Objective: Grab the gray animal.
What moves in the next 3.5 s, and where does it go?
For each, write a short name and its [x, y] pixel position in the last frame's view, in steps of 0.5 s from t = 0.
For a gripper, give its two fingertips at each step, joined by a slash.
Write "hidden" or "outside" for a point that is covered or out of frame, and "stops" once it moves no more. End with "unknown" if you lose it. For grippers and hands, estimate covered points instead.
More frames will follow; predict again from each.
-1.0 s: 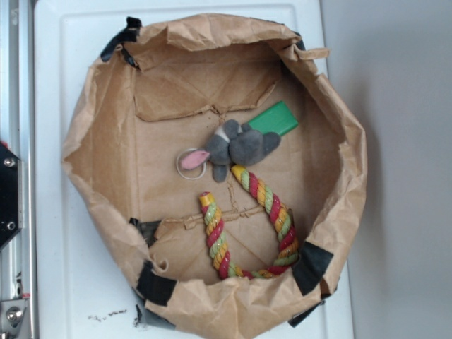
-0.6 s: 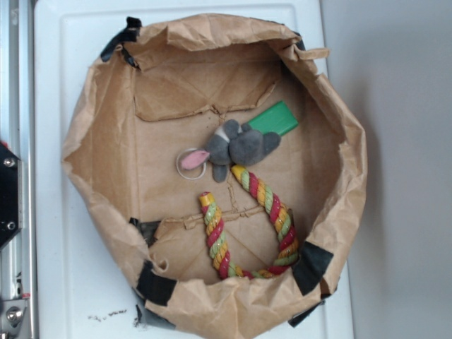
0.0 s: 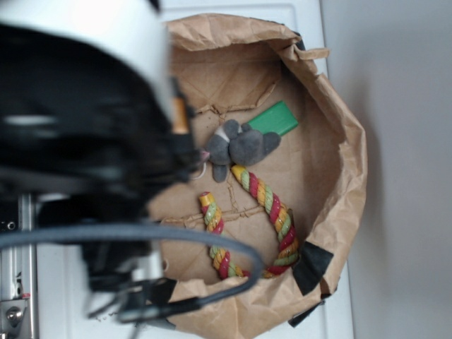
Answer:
gray plush rabbit: [235, 149] hidden hidden hidden [238, 149] [245, 150] [249, 157] [244, 148]
multicolored rope: [249, 228] [249, 228] [249, 228] [249, 228] [249, 229] [249, 233] [246, 242] [246, 244]
robot's right gripper: [142, 156]/[148, 265] [198, 160]/[201, 253] [204, 162]/[209, 250] [197, 148]/[215, 219] [232, 150]/[258, 208] [249, 163]/[270, 207] [247, 176]/[265, 225] [236, 157]/[252, 221]

